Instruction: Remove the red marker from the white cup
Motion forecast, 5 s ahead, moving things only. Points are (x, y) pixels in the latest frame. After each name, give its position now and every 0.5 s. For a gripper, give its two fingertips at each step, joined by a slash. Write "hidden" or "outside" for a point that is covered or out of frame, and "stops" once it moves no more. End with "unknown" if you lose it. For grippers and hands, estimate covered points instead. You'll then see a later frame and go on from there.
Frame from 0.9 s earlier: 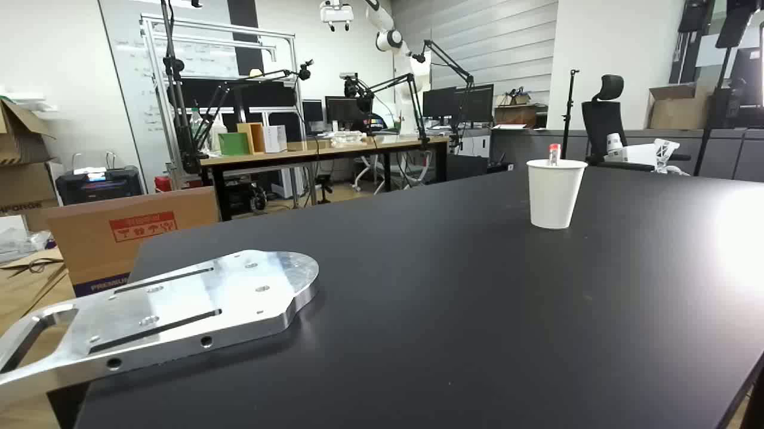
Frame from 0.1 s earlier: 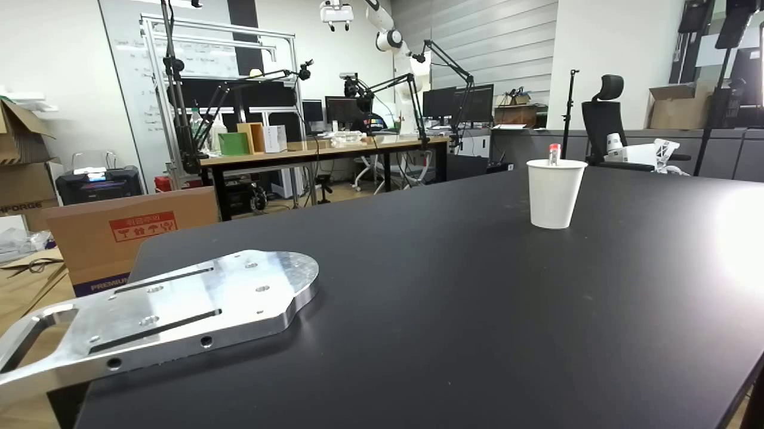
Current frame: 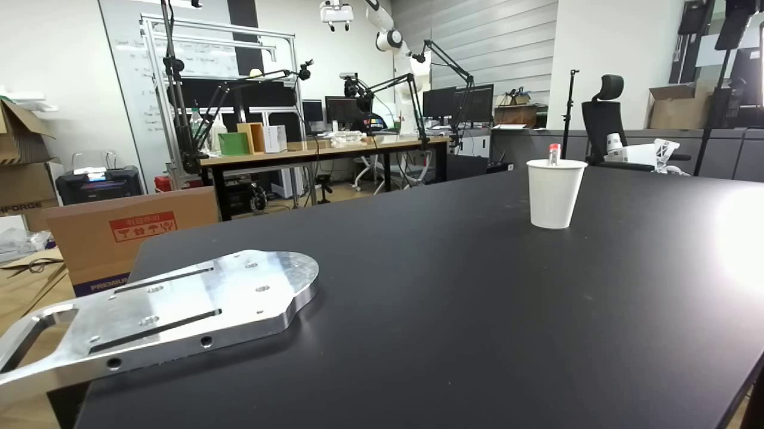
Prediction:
red and white marker: (552, 184) (552, 184) (552, 184) (552, 184) (552, 184) (552, 184) (551, 184) (547, 183) (545, 179) (544, 162) (555, 129)
gripper: (724, 47)/(691, 32) (693, 73)/(658, 63) (643, 88)/(608, 81) (603, 109)/(567, 103) (577, 128)/(540, 121) (566, 143)/(529, 137) (561, 152)/(526, 147) (550, 155)/(534, 153) (546, 154)/(538, 153) (543, 133)/(535, 131) (546, 92)/(538, 90)

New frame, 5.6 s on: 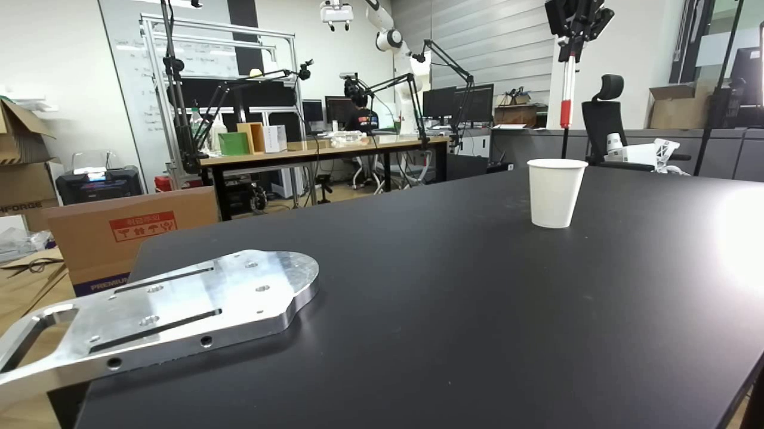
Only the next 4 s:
red and white marker: (568, 91) (623, 115) (659, 144) (658, 175) (650, 190) (632, 191) (617, 191) (613, 194) (609, 198)
gripper: (571, 64)/(563, 62) (623, 92)/(614, 91) (655, 124)/(646, 123) (656, 157)/(647, 157) (644, 174)/(635, 173) (620, 178)/(612, 177) (604, 181)/(596, 181) (600, 190)/(593, 190) (603, 180)/(583, 180)

